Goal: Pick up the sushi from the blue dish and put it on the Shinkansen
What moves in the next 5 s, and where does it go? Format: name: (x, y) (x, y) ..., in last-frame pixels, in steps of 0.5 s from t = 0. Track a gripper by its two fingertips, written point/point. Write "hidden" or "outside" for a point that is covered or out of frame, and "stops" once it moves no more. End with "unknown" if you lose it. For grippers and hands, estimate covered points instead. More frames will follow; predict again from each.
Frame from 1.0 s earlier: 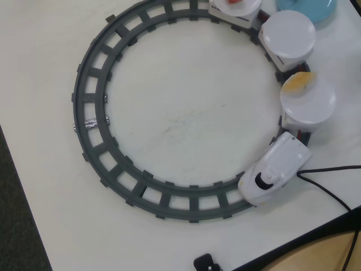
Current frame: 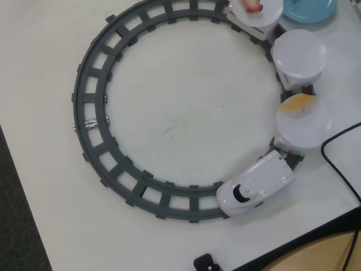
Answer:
red tuna sushi: hidden hidden hidden hidden hidden (353, 93) (329, 108) (307, 122) (300, 139) (292, 156) (283, 165)
white toy Shinkansen locomotive: (256, 184) (245, 189) (235, 193) (225, 196) (213, 199) (199, 201) (187, 201) (175, 200) (163, 198) (152, 193) (142, 188)
train car with white plate: (303, 124) (299, 134) (295, 143) (290, 152) (283, 162) (274, 171) (265, 178) (255, 185) (244, 190) (232, 194) (220, 196)
train car with white plate: (298, 58) (303, 67) (306, 77) (307, 86) (307, 97) (307, 109) (304, 119) (301, 130) (296, 141) (290, 151) (283, 159)
train car with white plate: (256, 10) (264, 16) (272, 22) (279, 28) (286, 36) (292, 45) (297, 54) (301, 64) (305, 75) (307, 85) (307, 96)
yellow-orange sushi: (298, 104) (296, 114) (293, 123) (290, 131) (284, 141) (278, 150) (270, 158) (262, 165) (253, 171) (243, 177) (232, 180)
red and white octopus sushi: (252, 2) (259, 6) (268, 11) (280, 16) (287, 27) (293, 37) (298, 46) (302, 56) (306, 67) (307, 78) (307, 89)
white robot gripper: outside outside outside outside outside (350, 88)/(352, 107) (325, 102)/(329, 120) (306, 113)/(308, 132) (303, 130)/(309, 161) (302, 143)/(315, 192) outside

